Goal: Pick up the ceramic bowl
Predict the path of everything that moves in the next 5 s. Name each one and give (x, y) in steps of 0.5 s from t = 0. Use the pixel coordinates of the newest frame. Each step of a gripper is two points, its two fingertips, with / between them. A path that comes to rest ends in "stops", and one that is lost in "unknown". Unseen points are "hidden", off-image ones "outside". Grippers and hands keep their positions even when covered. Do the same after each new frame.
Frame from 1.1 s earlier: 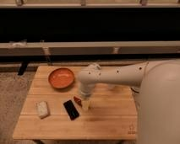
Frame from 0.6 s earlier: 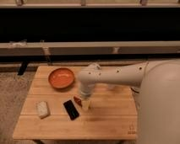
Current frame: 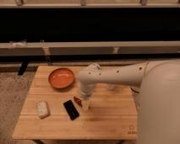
orange ceramic bowl: (61, 78) (61, 78) (61, 78) (61, 78) (61, 78) (61, 78) (61, 78) (61, 78) (61, 78) (59, 76) (57, 74)
robot's right gripper: (83, 111)/(76, 94) (83, 110)/(76, 94) (83, 110)/(76, 94) (81, 106)/(73, 90) (78, 96)/(70, 81) (70, 91)/(61, 78) (69, 93)/(60, 81) (68, 92)/(62, 84) (66, 87)/(65, 85) (64, 82)/(64, 82) (63, 81)/(62, 80)

